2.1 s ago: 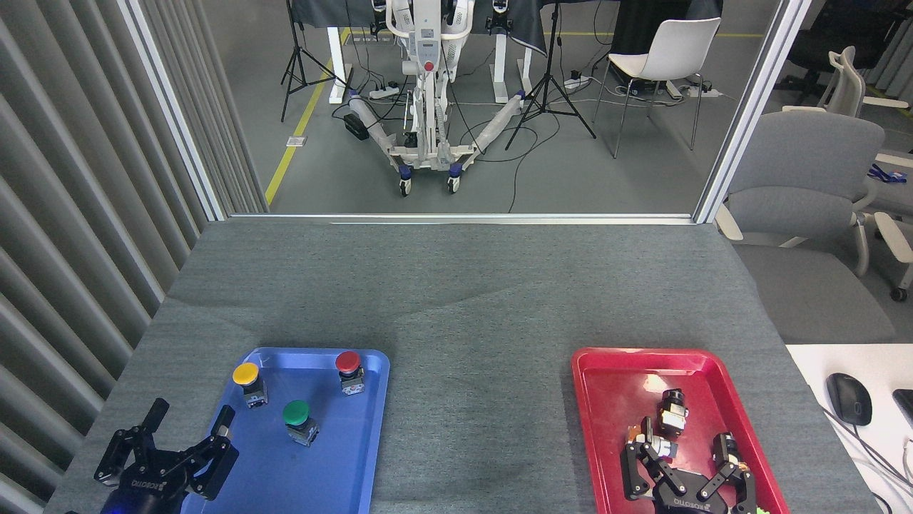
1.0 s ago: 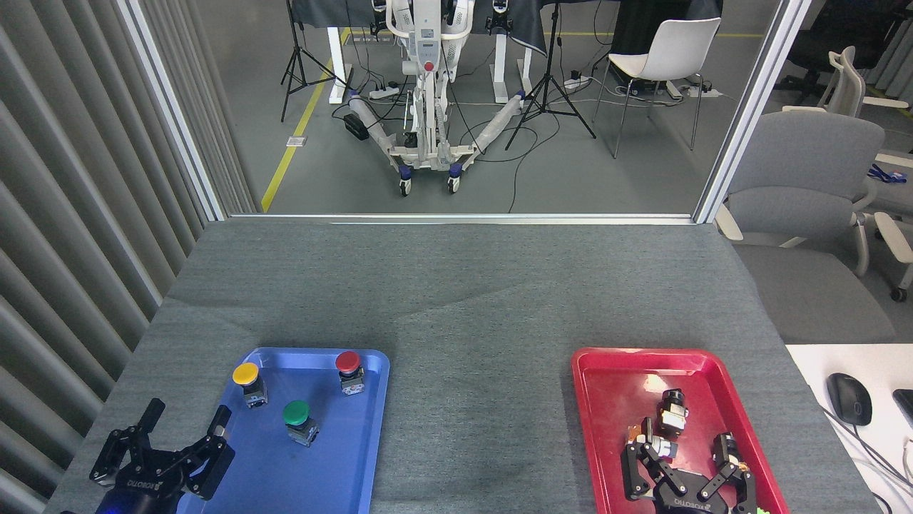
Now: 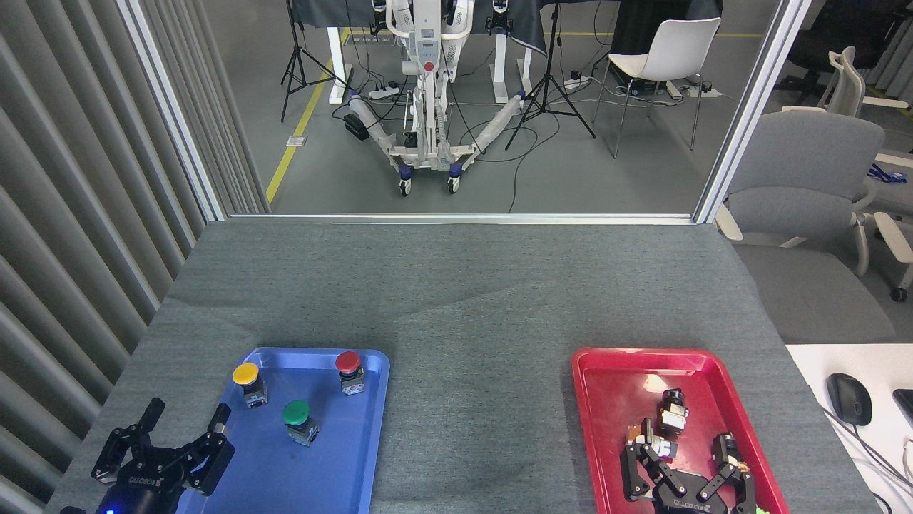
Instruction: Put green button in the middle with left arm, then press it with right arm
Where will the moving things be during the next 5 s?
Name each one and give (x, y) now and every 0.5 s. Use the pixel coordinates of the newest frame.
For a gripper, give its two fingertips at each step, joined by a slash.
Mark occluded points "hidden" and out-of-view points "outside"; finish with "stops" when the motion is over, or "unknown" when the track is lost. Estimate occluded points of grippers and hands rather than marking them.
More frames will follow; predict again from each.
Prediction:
green push button: (300, 423) (300, 423) (300, 423) (300, 423) (300, 423) (300, 423) (300, 423) (311, 415) (365, 392) (450, 408) (473, 423)
robot's left gripper: (161, 395)/(221, 399) (166, 393)/(226, 398) (176, 401)/(234, 407) (228, 414)/(281, 427) (279, 421)/(327, 444) (279, 406)/(326, 425) (289, 402)/(317, 411) (309, 405)/(320, 409) (375, 370)/(383, 375) (458, 395)/(466, 400) (476, 405)/(484, 410)

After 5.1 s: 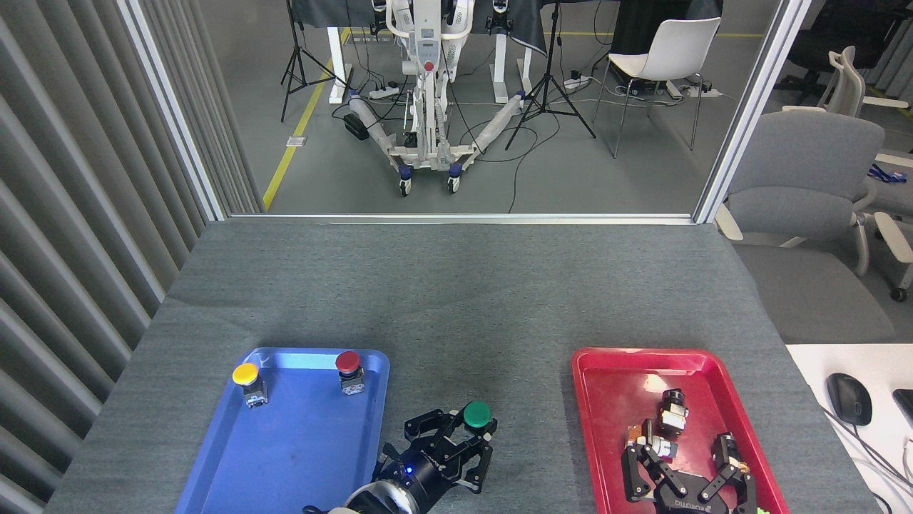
robot's left gripper: (479, 405)/(488, 410) (482, 407)/(493, 414) (469, 407)/(515, 439) (471, 394)/(518, 428) (359, 358)/(410, 387) (251, 349)/(307, 363) (241, 356)/(298, 368) (247, 358)/(302, 371) (241, 359)/(296, 371) (226, 357)/(282, 367) (219, 364)/(275, 373)
robot's right gripper: (718, 438)/(650, 423) (718, 437)/(651, 422) (718, 434)/(651, 419) (720, 434)/(652, 419) (721, 435)/(654, 420) (721, 429)/(654, 415) (701, 424)/(635, 414) (614, 392)/(613, 392) (518, 399)/(518, 399) (488, 408)/(488, 408) (487, 424)/(487, 424)

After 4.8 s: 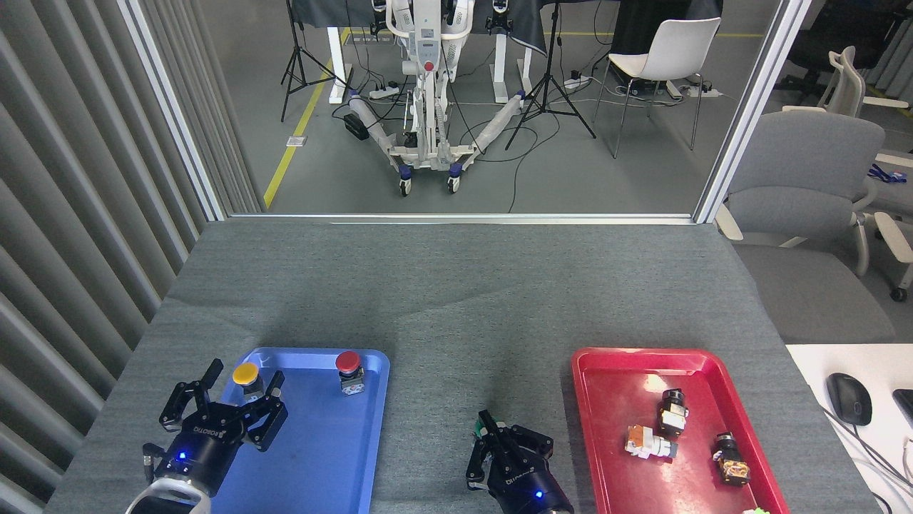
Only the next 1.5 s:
robot's right gripper: (485, 416)/(485, 416) (500, 417)/(488, 421) (586, 386)/(525, 392) (665, 423)/(600, 421)

